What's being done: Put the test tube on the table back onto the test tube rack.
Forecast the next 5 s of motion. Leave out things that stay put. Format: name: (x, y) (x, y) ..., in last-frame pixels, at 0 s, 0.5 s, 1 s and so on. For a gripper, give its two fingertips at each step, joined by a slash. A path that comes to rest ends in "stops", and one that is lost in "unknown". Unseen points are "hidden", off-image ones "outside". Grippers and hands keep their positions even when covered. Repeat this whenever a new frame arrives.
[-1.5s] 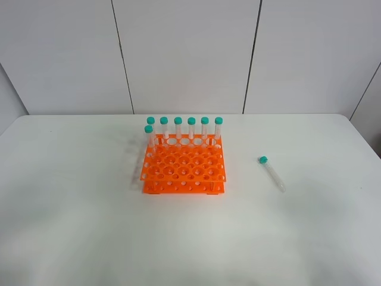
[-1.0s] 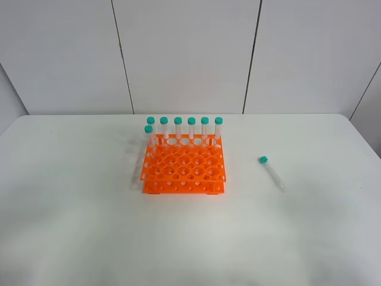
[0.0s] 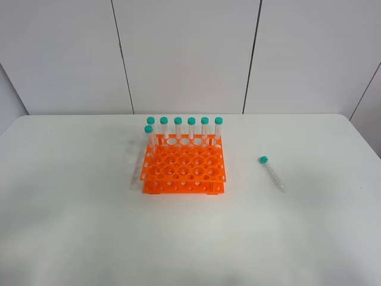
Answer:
right gripper: outside outside (327, 139)/(325, 129) (284, 167)/(281, 152) (262, 183)/(265, 168) (259, 185)/(272, 174) (257, 185)/(279, 176) (255, 185)/(285, 177) (255, 185)/(288, 178) (255, 185)/(288, 179) (258, 185)/(286, 180)

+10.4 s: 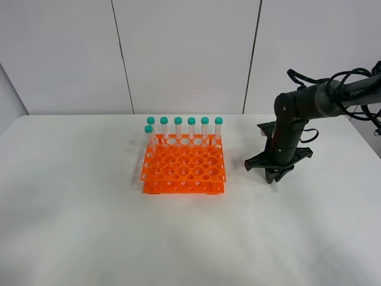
clear test tube with green cap: (272, 174) (272, 174) (272, 175) (270, 176) (269, 175) (253, 135) (241, 105) (202, 86) (187, 81) (207, 112) (210, 115)
right gripper: (270, 183)/(277, 182) (269, 183)/(277, 182) (268, 184)/(276, 182) (266, 185)/(275, 183) (266, 185)/(274, 183) (252, 149)/(260, 147) (240, 119)/(248, 116) (203, 100)/(212, 97) (184, 95)/(195, 89) (203, 125)/(215, 117) (205, 126)/(218, 121)

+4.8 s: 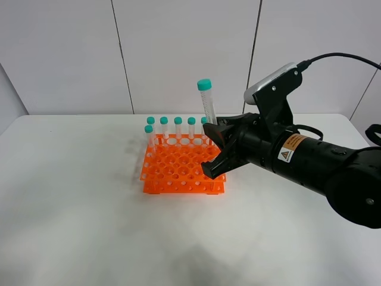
left gripper: outside outside outside outside outside outside (162, 97)/(144, 93) (215, 113)/(195, 107) (229, 102)/(205, 98) (229, 93)/(211, 92) (222, 89)/(212, 91)

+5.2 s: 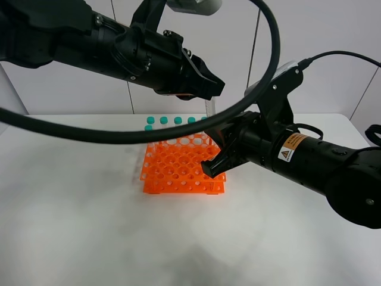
right gripper: (205, 126)/(218, 120) (201, 131)/(219, 117) (192, 138)/(222, 111) (190, 147)/(229, 116) (194, 164)/(233, 135) (218, 171)/(246, 150) (250, 173)/(263, 163) (291, 156)/(296, 145) (311, 137)/(316, 121) (321, 124)/(326, 109) (335, 112)/(335, 104)
left gripper: (222, 89)/(212, 91) (222, 90)/(212, 92) (223, 91)/(213, 93) (223, 91)/(213, 93) (223, 91)/(213, 93) (223, 92)/(213, 94) (223, 93)/(213, 95) (223, 94)/(213, 95) (223, 94)/(213, 95) (223, 94)/(213, 96) (223, 97)/(213, 99)

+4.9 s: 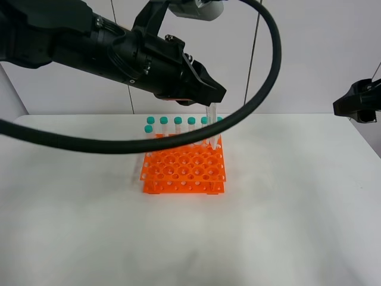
clear test tube with green cap: (211, 118) (211, 122) (211, 122) (211, 122) (211, 122) (211, 122) (211, 121) (211, 120) (211, 119) (201, 114) (186, 112)
left gripper: (223, 96)/(213, 98) (224, 100)/(213, 102) (224, 100)/(213, 102) (224, 100)/(213, 102) (224, 100)/(213, 102) (224, 100)/(213, 102) (224, 99)/(212, 102) (223, 98)/(212, 100) (223, 97)/(212, 99) (209, 98)/(206, 90) (201, 98)/(191, 93)

